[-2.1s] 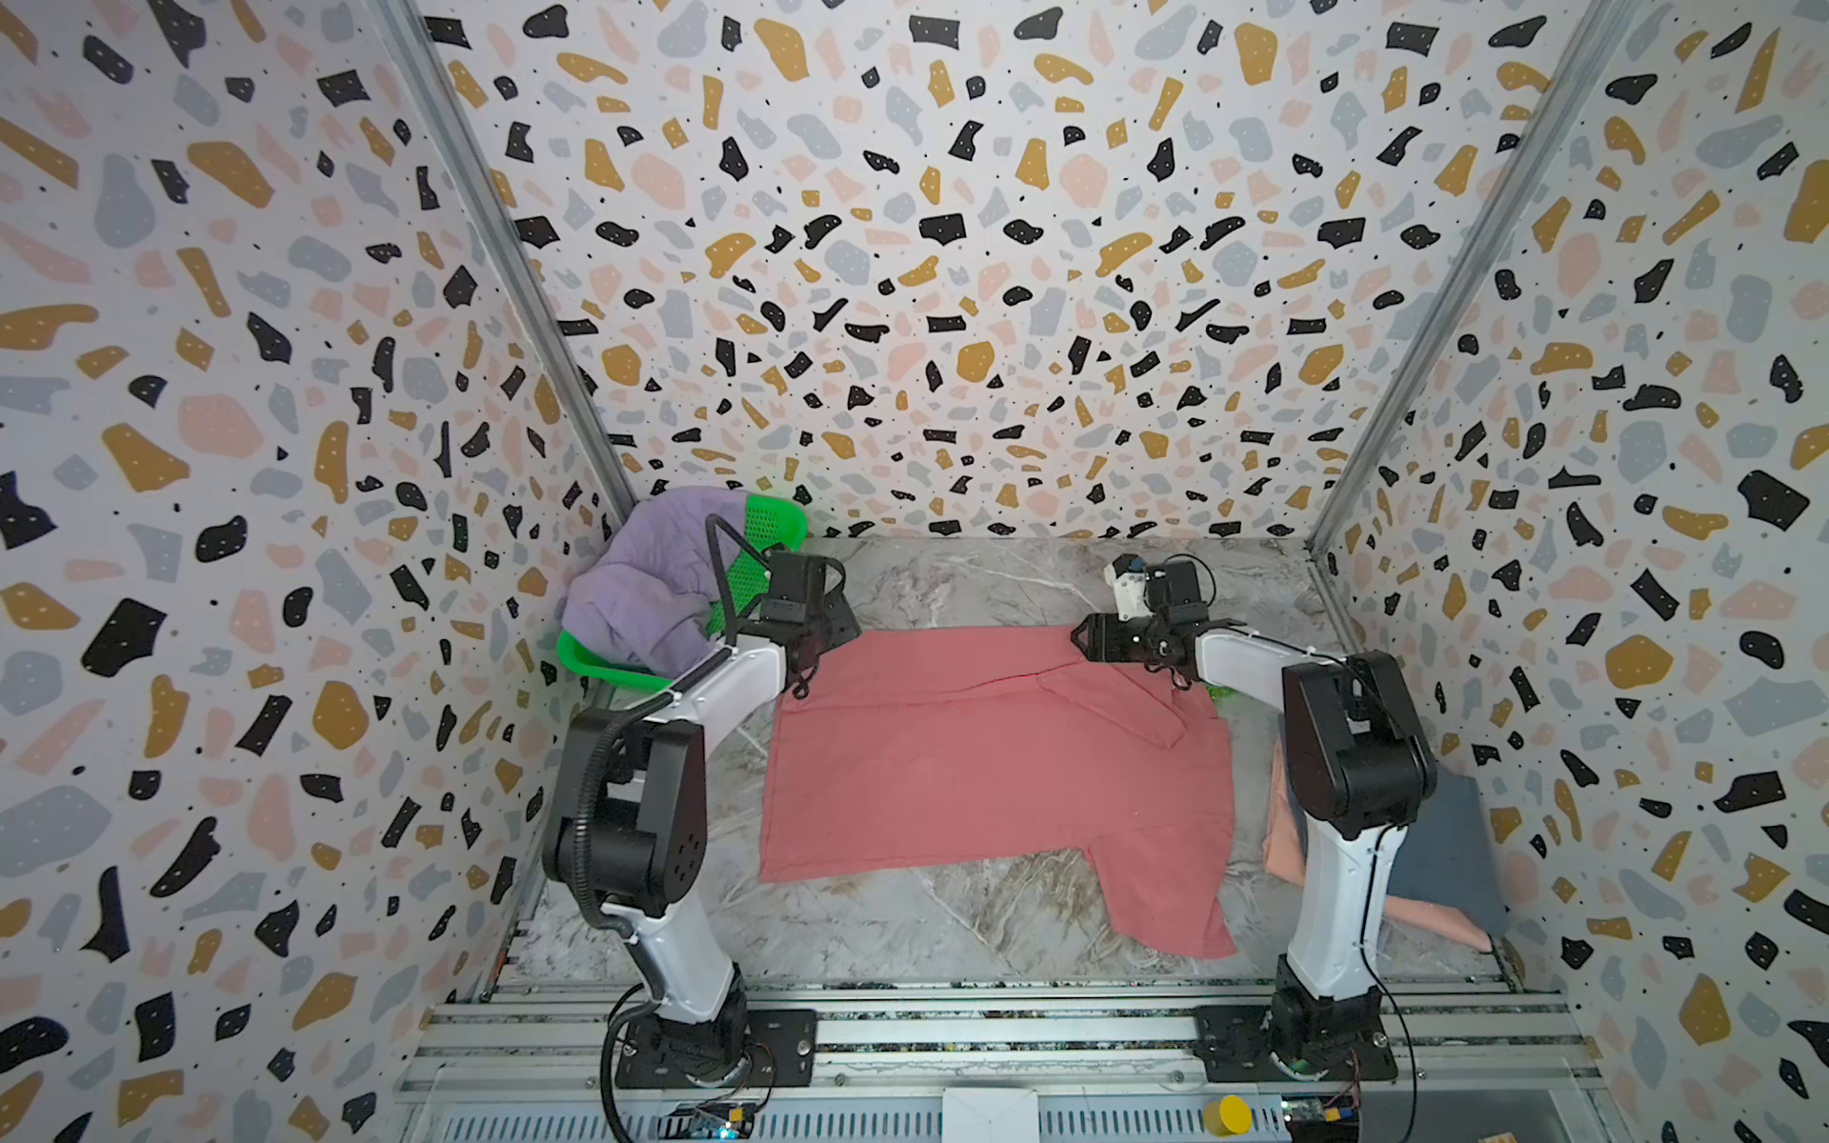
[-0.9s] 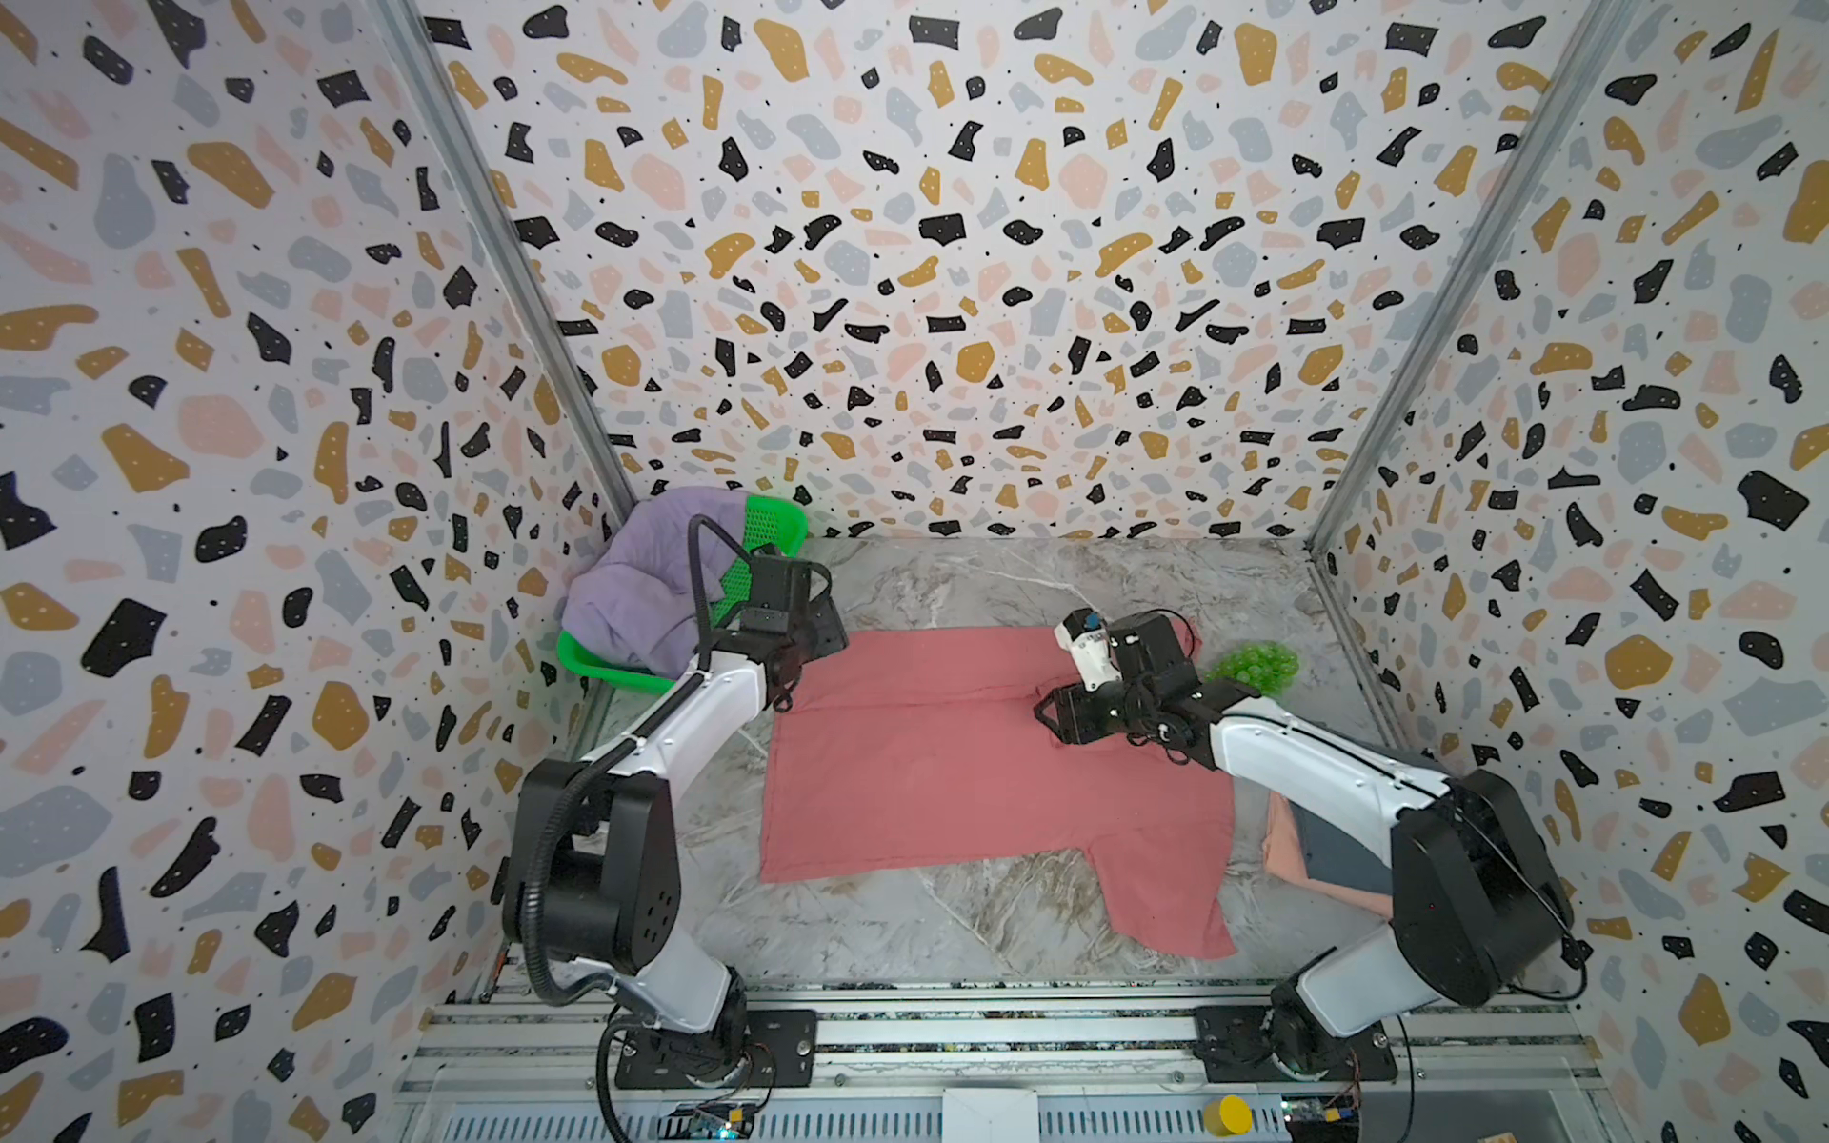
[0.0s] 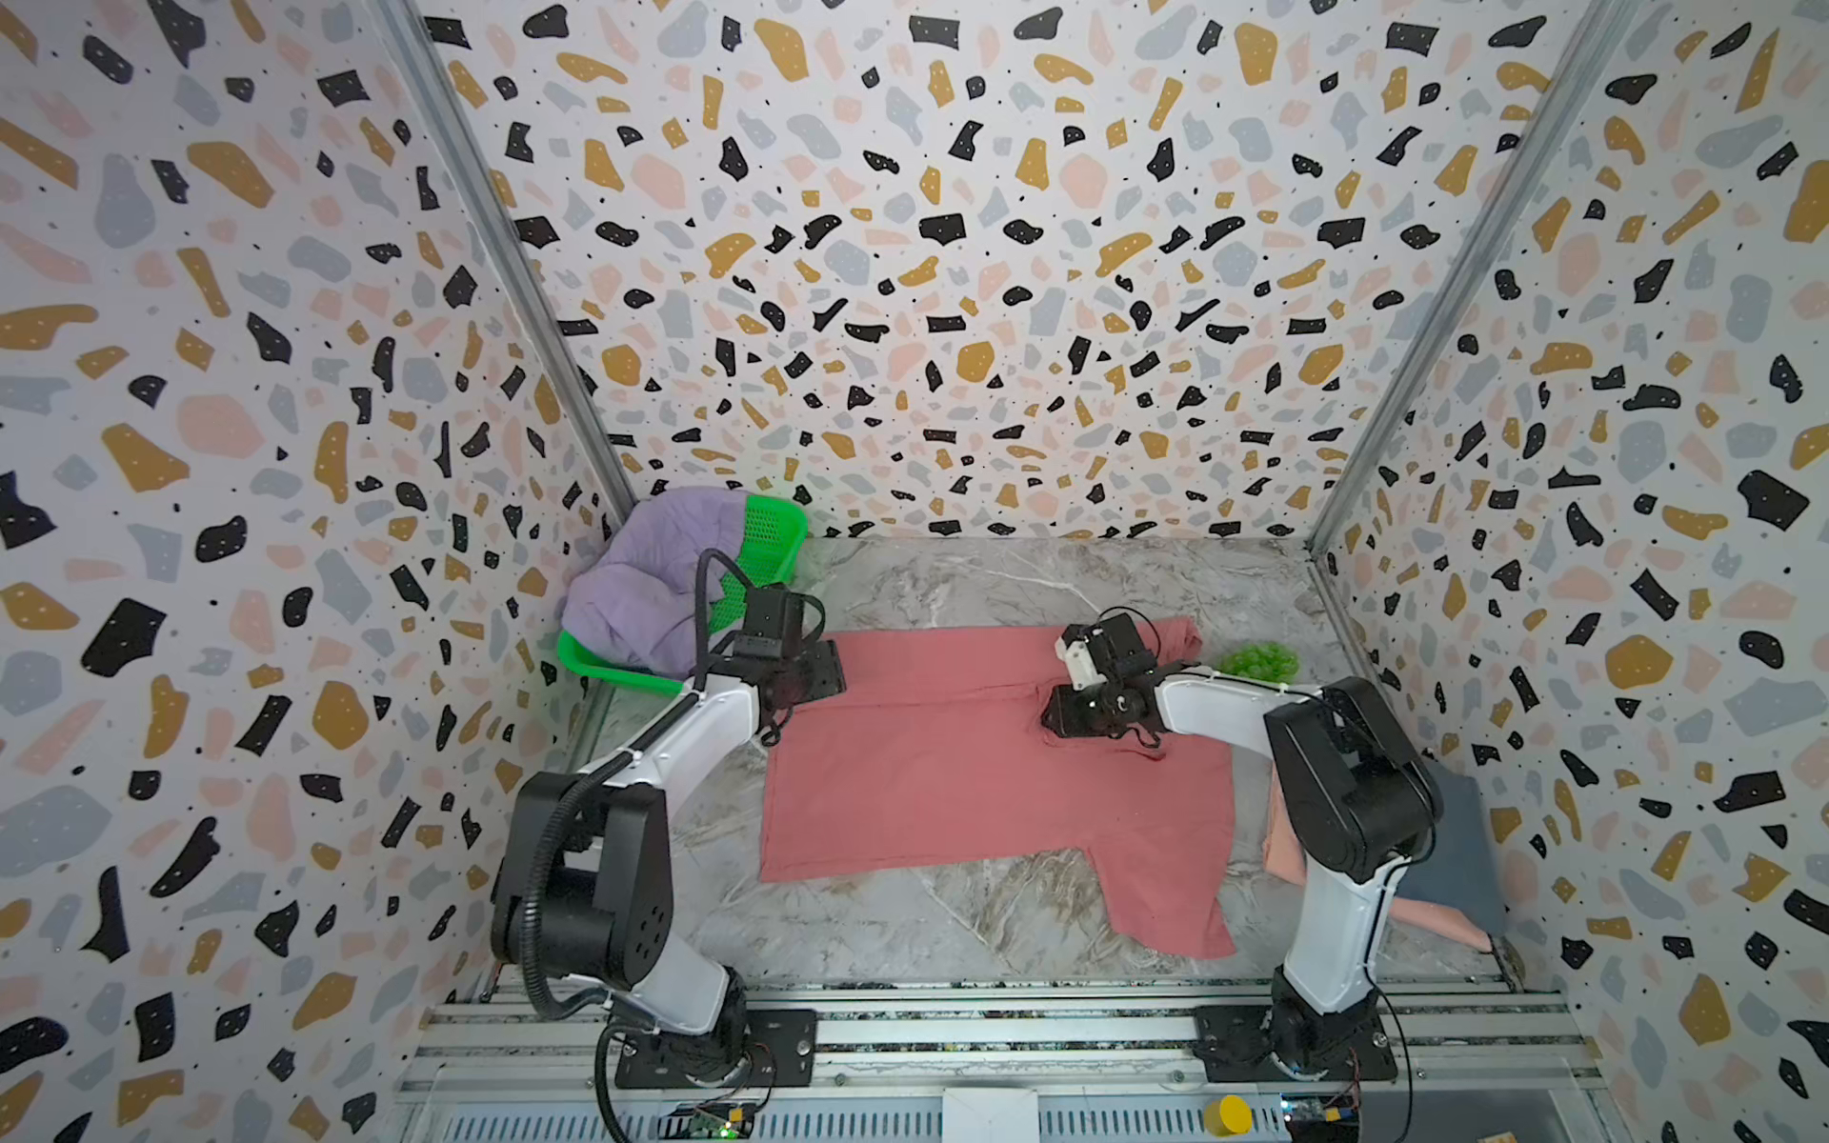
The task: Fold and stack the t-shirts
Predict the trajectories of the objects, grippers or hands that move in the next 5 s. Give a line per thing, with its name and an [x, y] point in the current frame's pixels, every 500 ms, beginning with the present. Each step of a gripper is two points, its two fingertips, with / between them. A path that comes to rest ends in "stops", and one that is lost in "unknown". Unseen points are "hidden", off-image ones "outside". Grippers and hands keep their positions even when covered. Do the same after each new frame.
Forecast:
pink t-shirt: [1006, 766] [1006, 766] [1006, 766] [1006, 766] [1006, 766] [1009, 764] [1011, 748] [997, 716] [997, 692] stops
robot's left gripper: [790, 673]/[834, 662] [789, 684]/[833, 671] [749, 775]/[799, 746] [748, 878]/[787, 846] [782, 850]/[782, 850] [788, 826]/[788, 826] [791, 794]/[791, 794] [792, 710]/[792, 710] [786, 675]/[798, 667] [756, 649]/[784, 629] [807, 669]/[835, 651]
robot's right gripper: [1039, 717]/[1054, 717] [1043, 714]/[1073, 714] [1151, 764]/[1199, 788] [1185, 806]/[1236, 839] [1187, 859]/[1230, 892] [1159, 901]/[1203, 934] [1173, 903]/[1174, 903] [1142, 727]/[1143, 727] [1132, 620]/[1149, 631] [1141, 601]/[1168, 618] [1102, 675]/[1132, 695]

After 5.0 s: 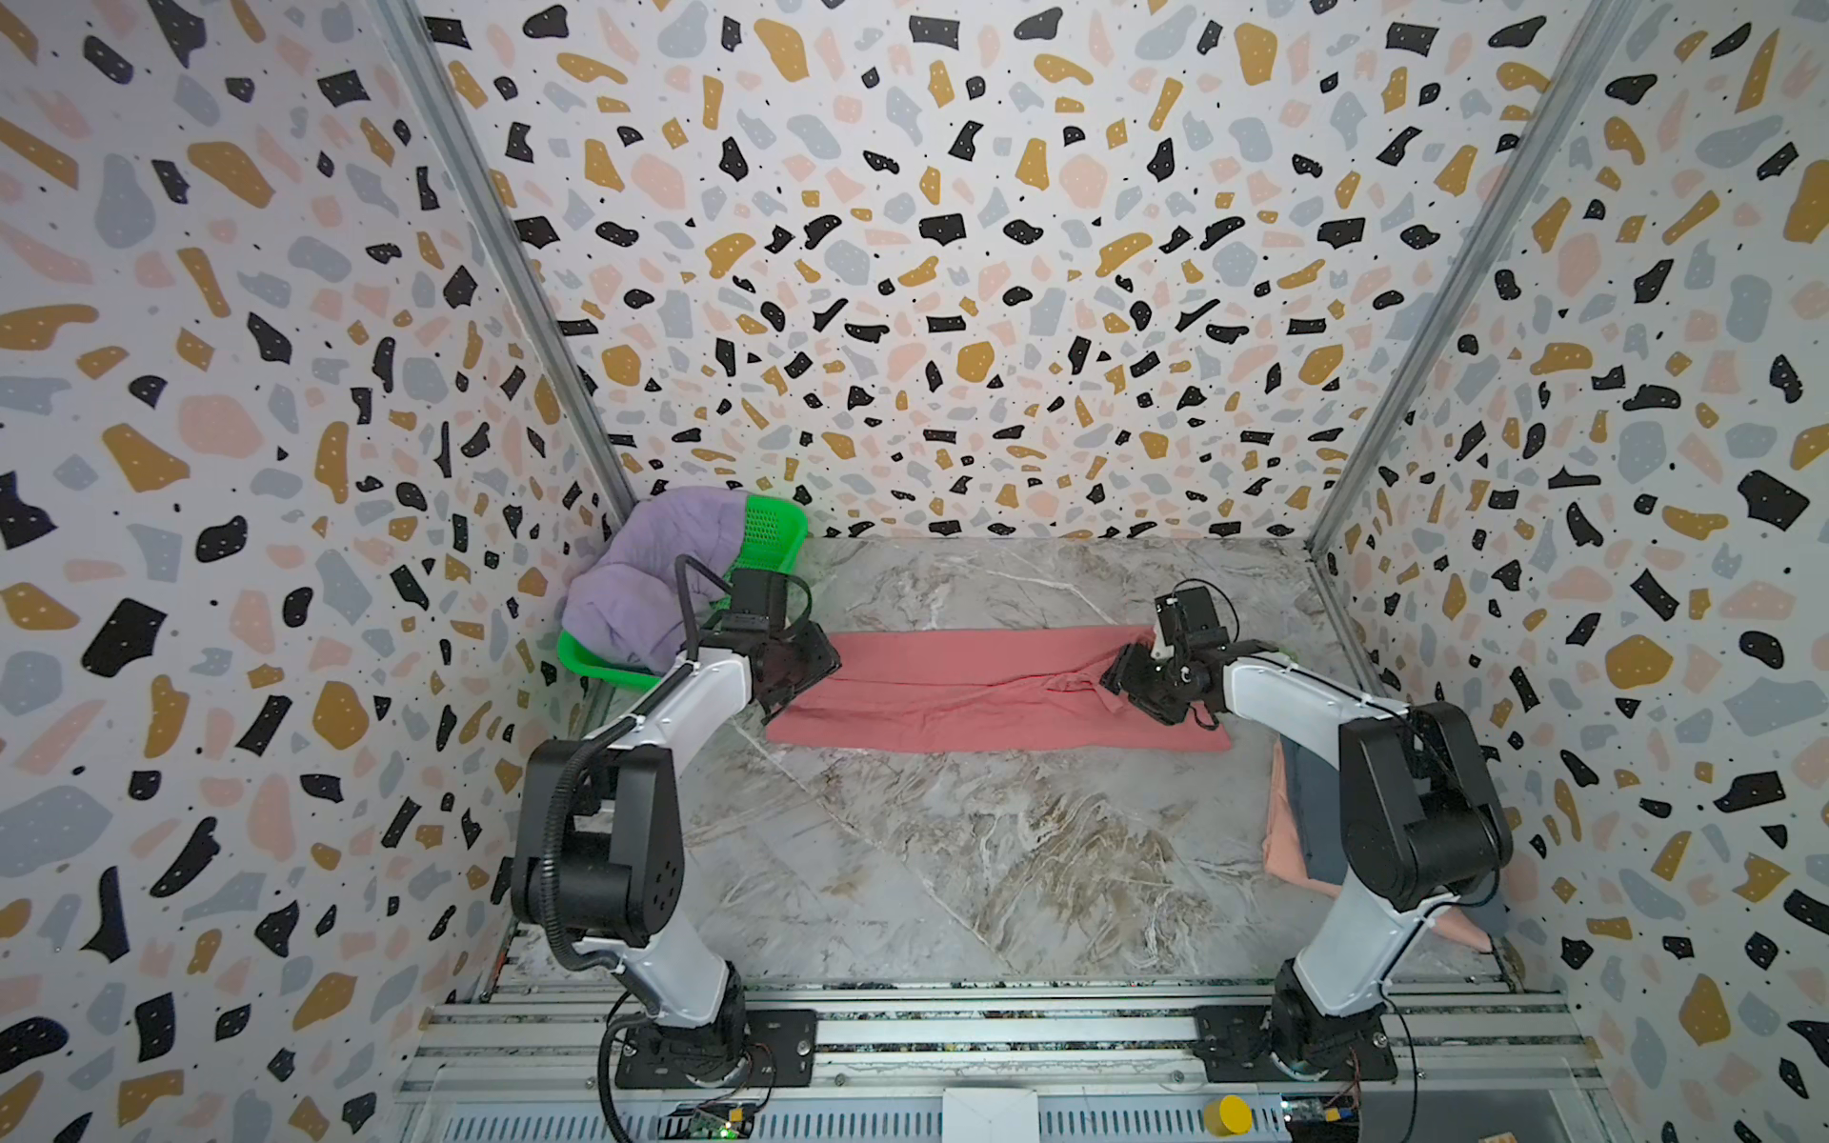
pink t-shirt: [997, 692] [997, 692] [997, 692] [997, 692] [997, 692] [997, 692] [997, 692] [997, 692] [997, 692] [986, 695] [956, 712]
robot's left gripper: [807, 669]/[835, 651] [809, 671]/[838, 652] [809, 671]/[838, 652] [822, 673]/[852, 656] [805, 688]/[835, 672] [807, 673]/[839, 655] [816, 718]/[848, 696] [824, 680]/[853, 657] [819, 665]/[848, 644] [810, 705]/[842, 689] [874, 801]/[910, 793]
robot's right gripper: [1102, 675]/[1132, 695] [1093, 679]/[1099, 684] [1057, 598]/[1088, 607] [1088, 626]/[1119, 637] [1082, 680]/[1113, 693] [1079, 691]/[1110, 703] [1082, 702]/[1113, 715] [1087, 708]/[1118, 720] [1096, 697]/[1128, 710] [1066, 669]/[1095, 682] [998, 607]/[1022, 617]

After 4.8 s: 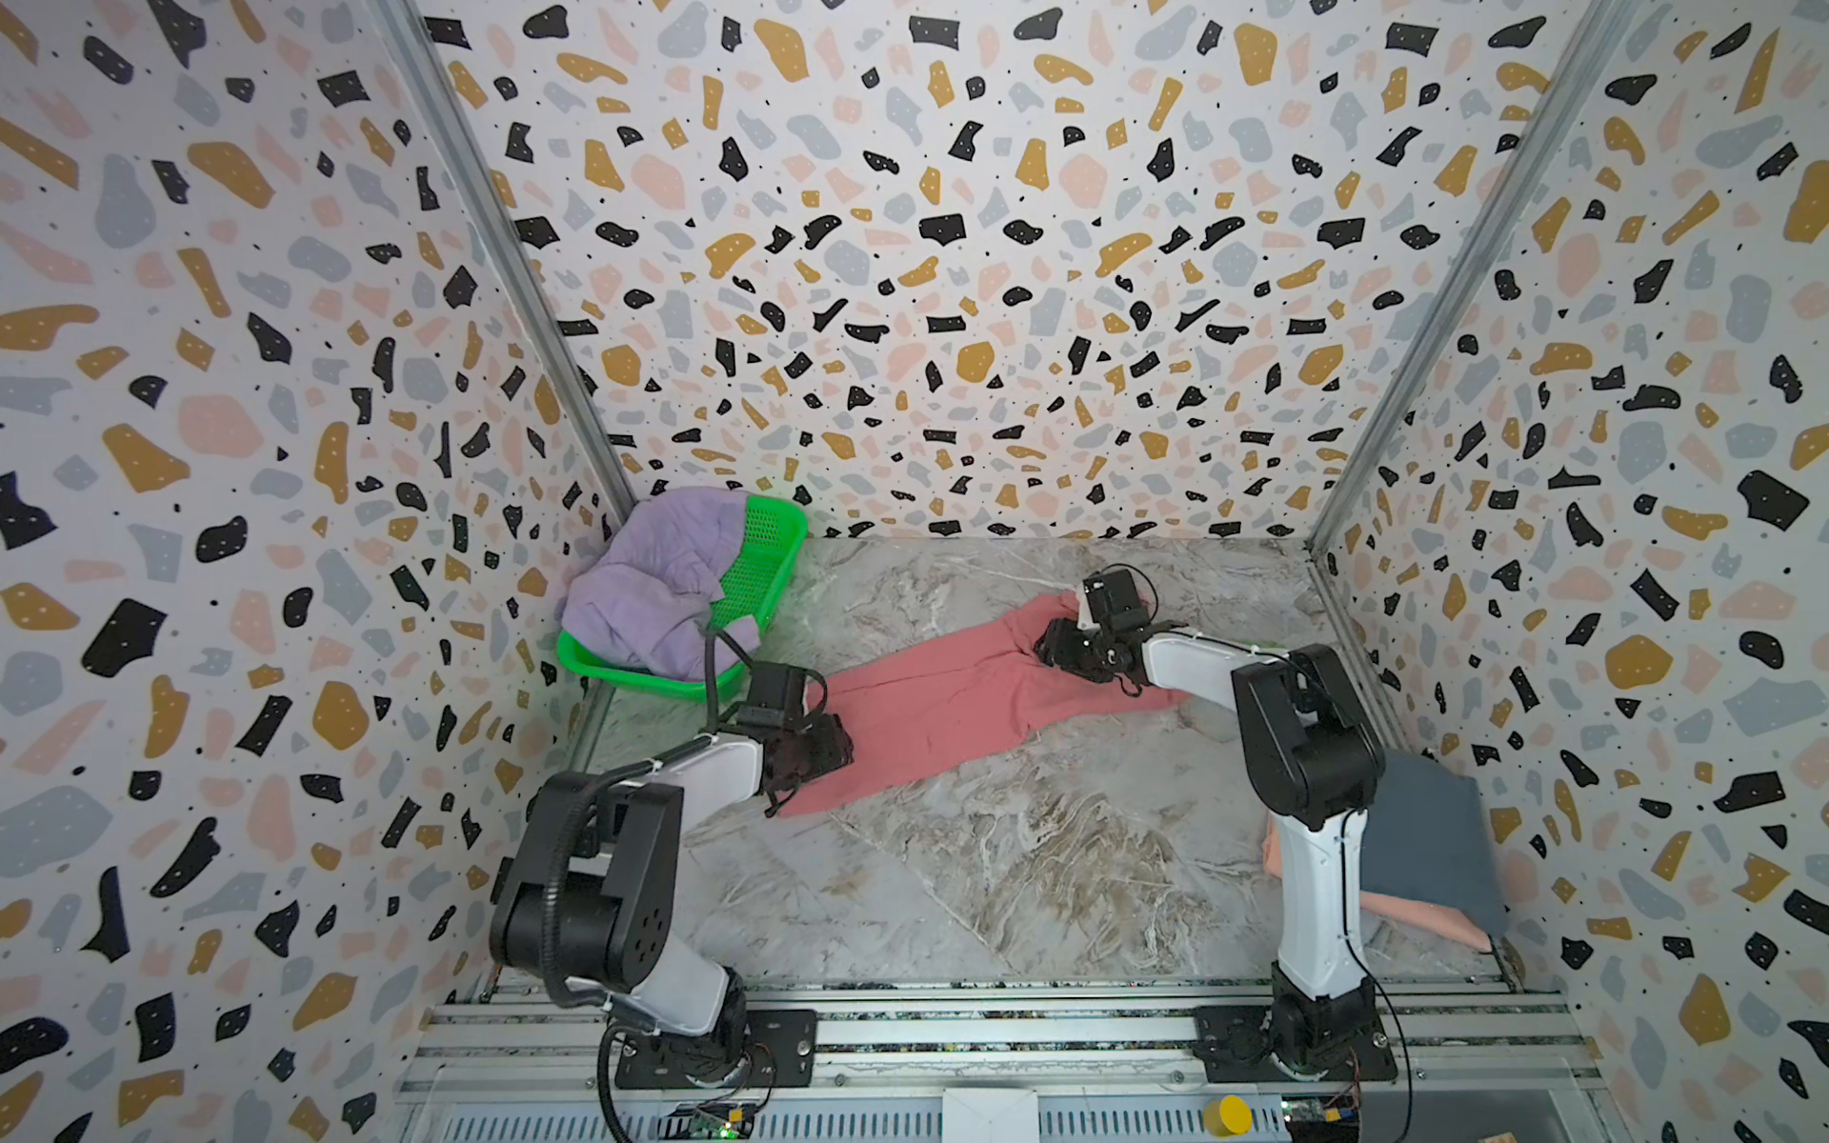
pink t-shirt: [969, 700] [940, 726] [941, 725] [953, 723] [977, 720] [977, 720] [977, 720] [977, 720] [980, 737] [983, 674] [985, 661]
robot's left gripper: [815, 758]/[850, 743] [912, 824]/[949, 817] [871, 778]/[913, 769] [910, 799]/[950, 799] [931, 798]/[972, 796] [890, 859]/[931, 851] [896, 885]/[926, 878] [904, 879]/[924, 874] [906, 901]/[907, 901] [962, 765]/[962, 765] [938, 654]/[938, 654]
robot's right gripper: [1035, 644]/[1062, 655] [967, 592]/[985, 597] [978, 587]/[1004, 593] [967, 601]/[993, 608] [1007, 597]/[1030, 602] [1034, 777]/[1065, 782] [1039, 890]/[1065, 897] [1019, 874]/[1037, 881] [1049, 908]/[1050, 908] [1037, 756]/[1037, 756] [1034, 649]/[1035, 650]

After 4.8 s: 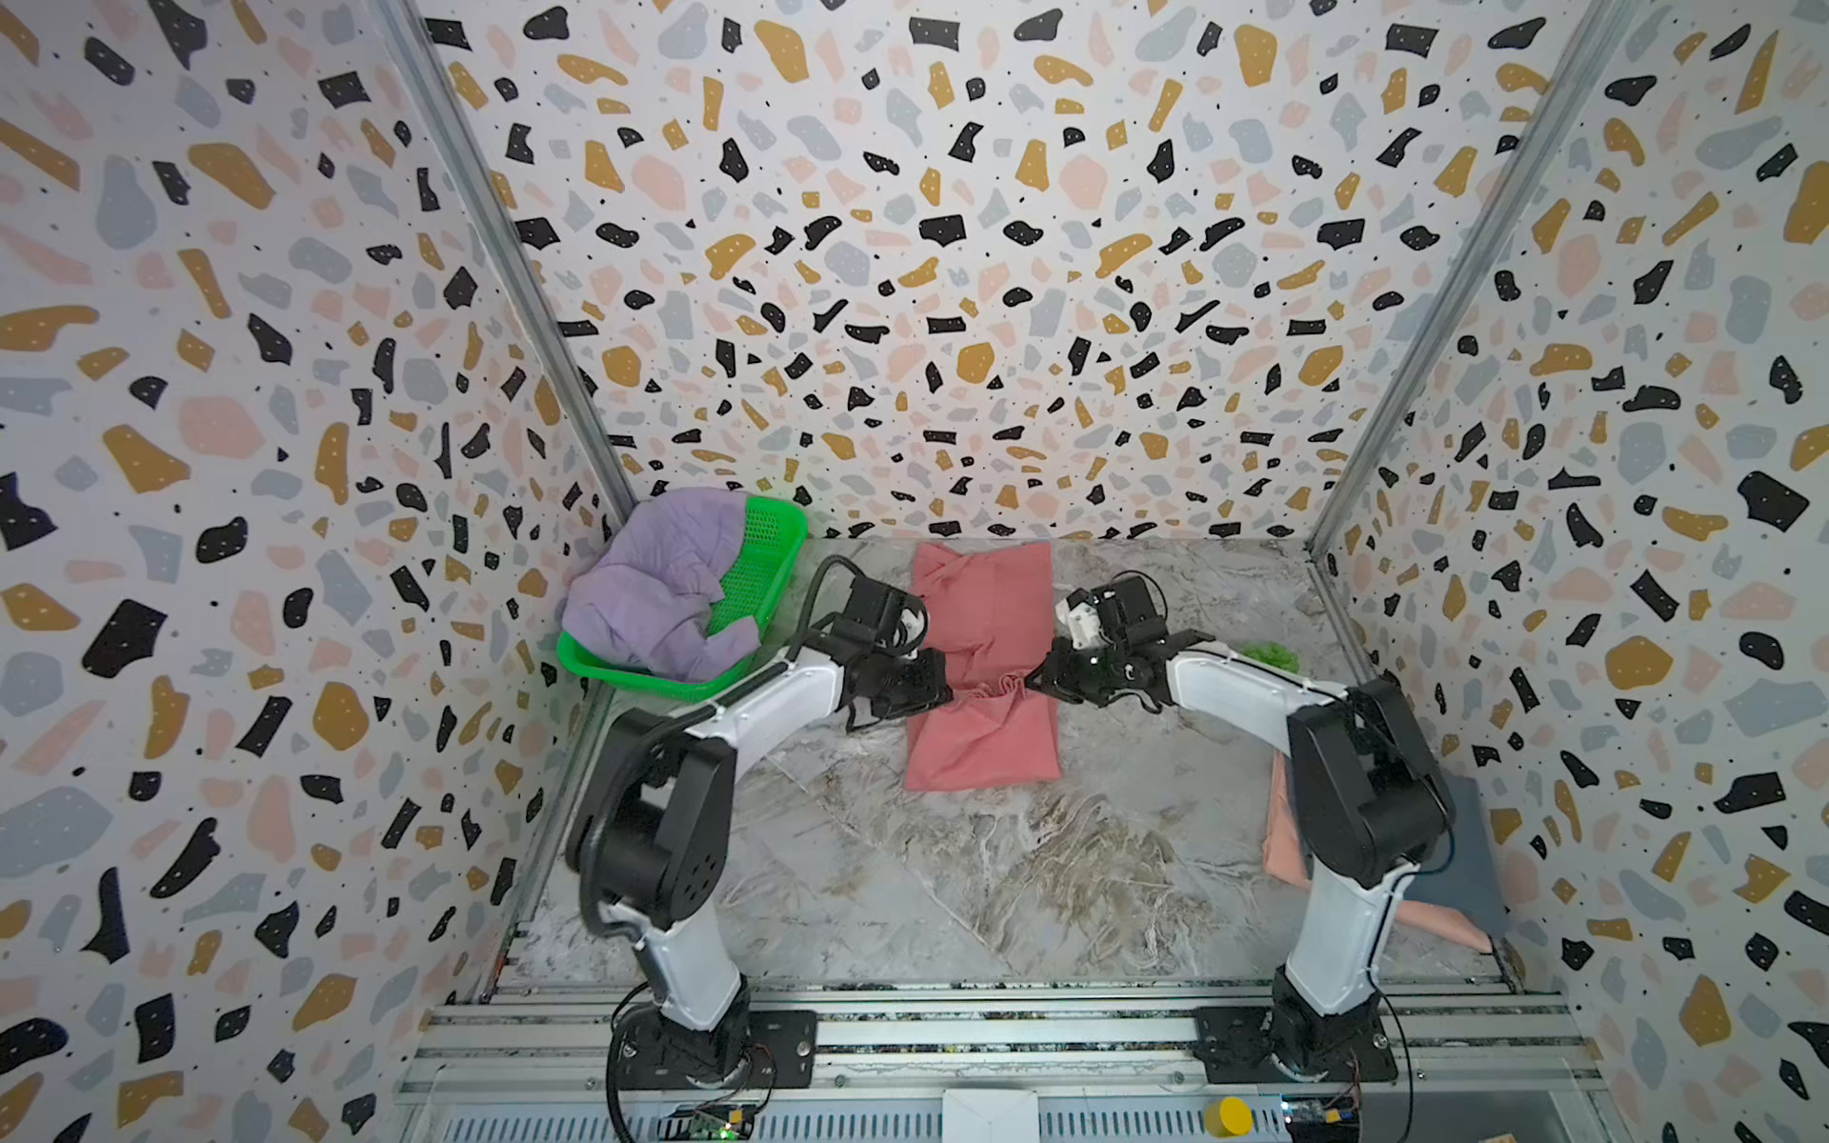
pink t-shirt: [983, 666] [987, 653] [991, 641] [990, 639] [1001, 692] [1013, 727] [1019, 719] [1020, 701] [1020, 697] [1020, 697] [1045, 688]
robot's left gripper: [950, 691]/[950, 691] [902, 628]/[933, 617] [912, 743]/[949, 734] [944, 746]/[960, 738] [943, 783]/[944, 783] [960, 791]/[960, 791] [972, 687]/[975, 687] [912, 635]/[940, 615] [910, 671]/[945, 657] [924, 755]/[961, 742] [1003, 736]/[1003, 736]
robot's right gripper: [1027, 678]/[1028, 678] [1037, 618]/[1063, 633] [1064, 724]/[1095, 740] [1045, 710]/[1065, 720] [1057, 779]/[1058, 779] [1076, 823]/[1077, 823] [1069, 691]/[1082, 700] [1064, 593]/[1094, 612] [1027, 666]/[1069, 676] [1069, 742]/[1117, 766] [1092, 764]/[1119, 802]

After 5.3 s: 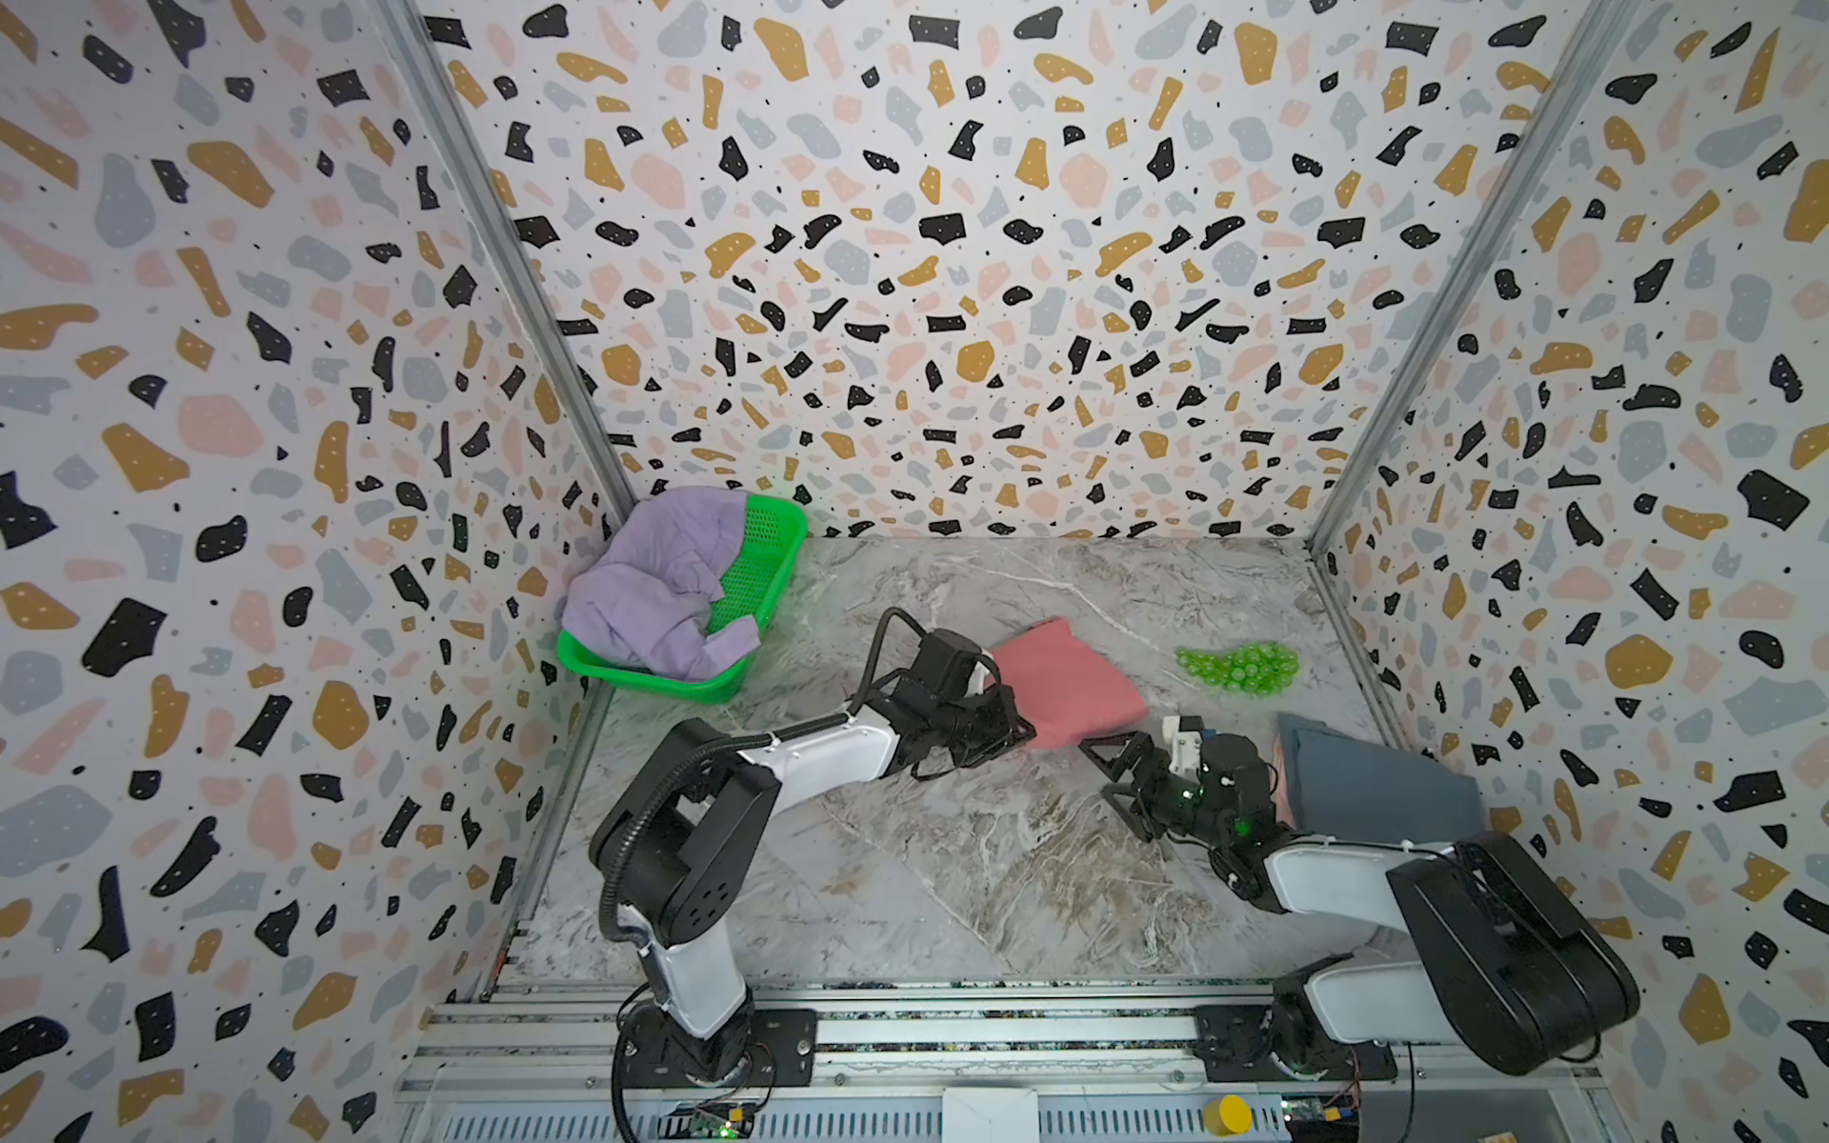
pink t-shirt: [1060, 683] [1058, 696] [1053, 708] [1028, 717] [1111, 765] [1251, 705] [1366, 674] [1393, 769] [1397, 797] stops
robot's left gripper: [1034, 731]/[1034, 731] [1040, 745]/[1040, 745] [1045, 755]/[1045, 755] [986, 773]/[1018, 764] [943, 720]/[984, 707] [956, 698]/[995, 688] [960, 695]/[999, 684] [962, 704]/[999, 690] [967, 684]/[1004, 670] [924, 621]/[960, 606] [773, 558]/[822, 539]
robot's right gripper: [1085, 745]/[1102, 787] [1079, 727]/[1082, 776] [1054, 725]/[1051, 766] [1044, 726]/[1046, 730] [1141, 765]/[1145, 768] [1269, 681]/[1273, 686] [1399, 624]/[1403, 629] [1400, 783]/[1431, 855] [1464, 732]/[1494, 812] [1339, 753]/[1373, 812] [1228, 585]/[1288, 621]

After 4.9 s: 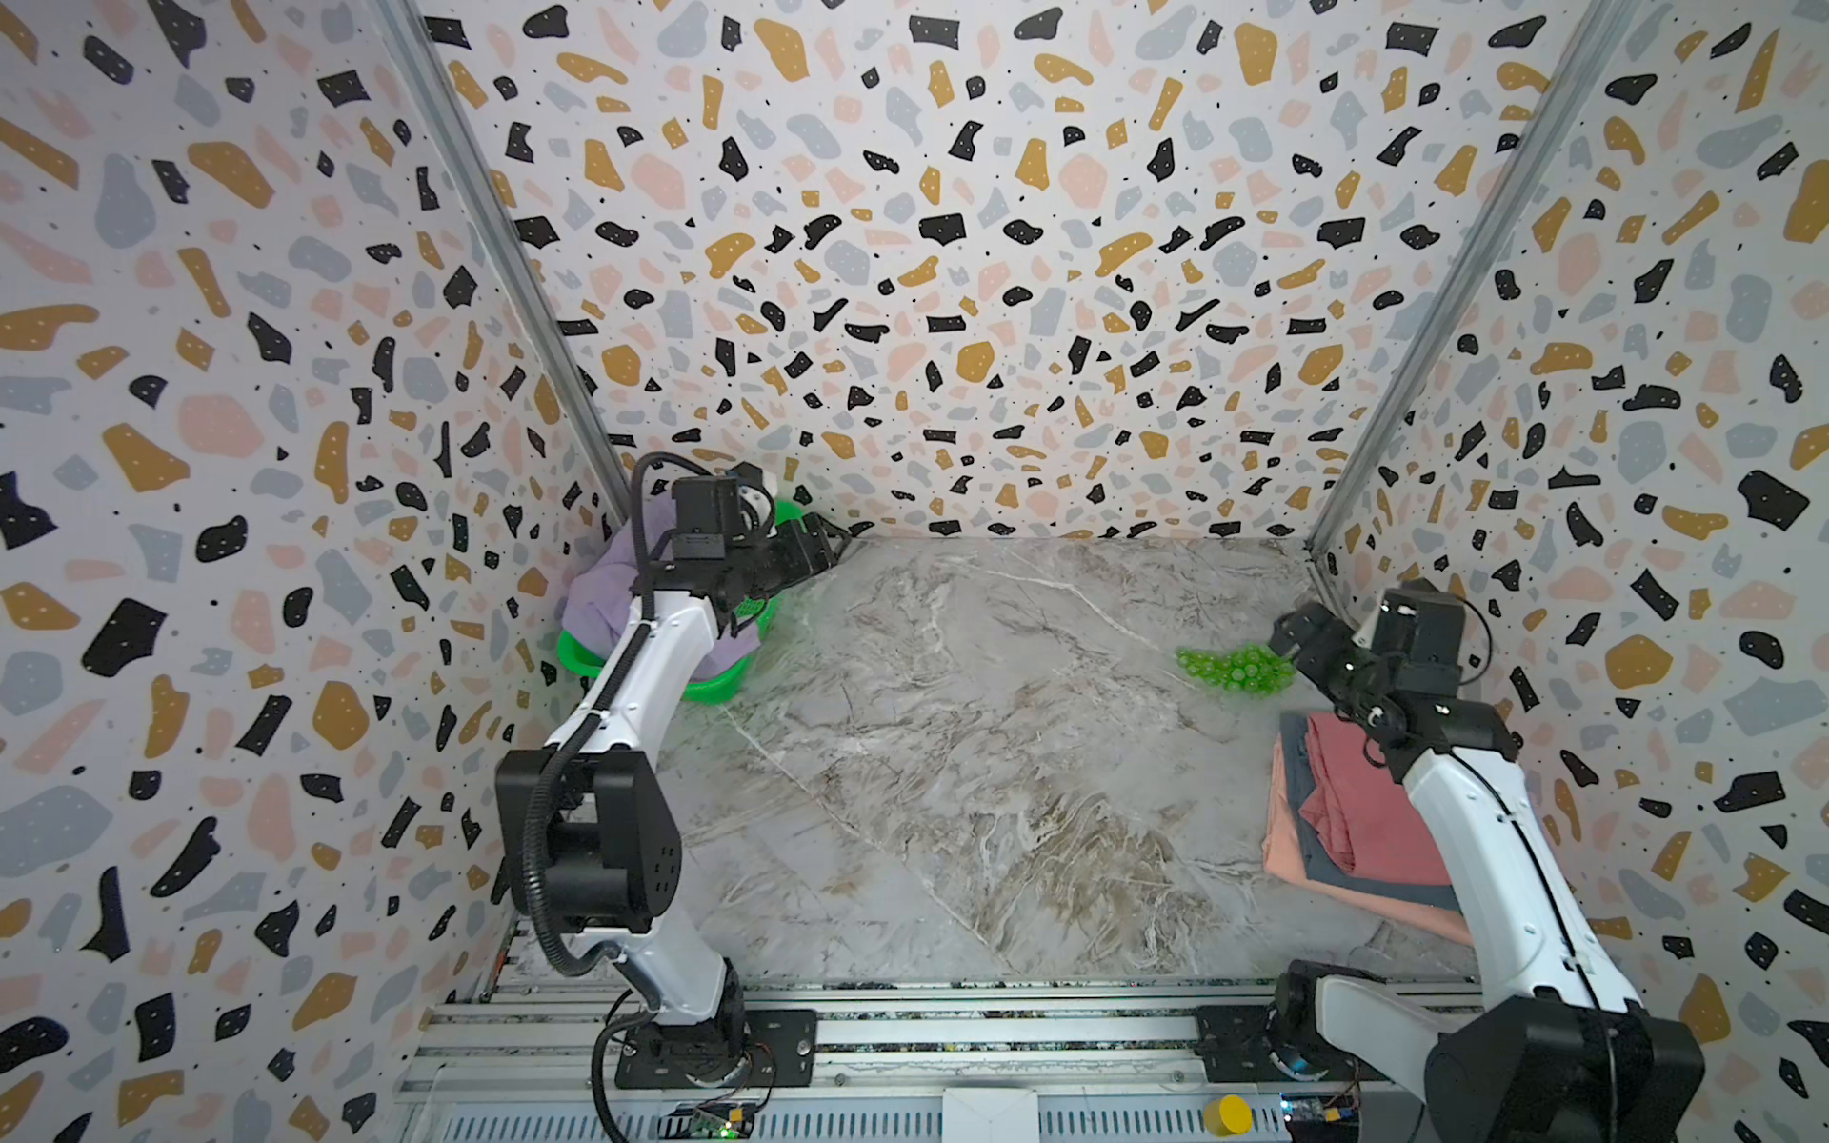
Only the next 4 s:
robot's left gripper: [808, 555]/[851, 537] [646, 583]/[715, 556] [633, 630]/[706, 601] [625, 746]/[702, 715] [650, 740]/[723, 712] [670, 722]/[743, 703] stops
robot's right gripper: [1278, 618]/[1331, 666] [1108, 564]/[1169, 577] [1117, 599]/[1182, 605] [1240, 728]/[1317, 751] [1249, 744]/[1324, 766] [1242, 716]/[1314, 731] [1208, 696]/[1278, 700] stops

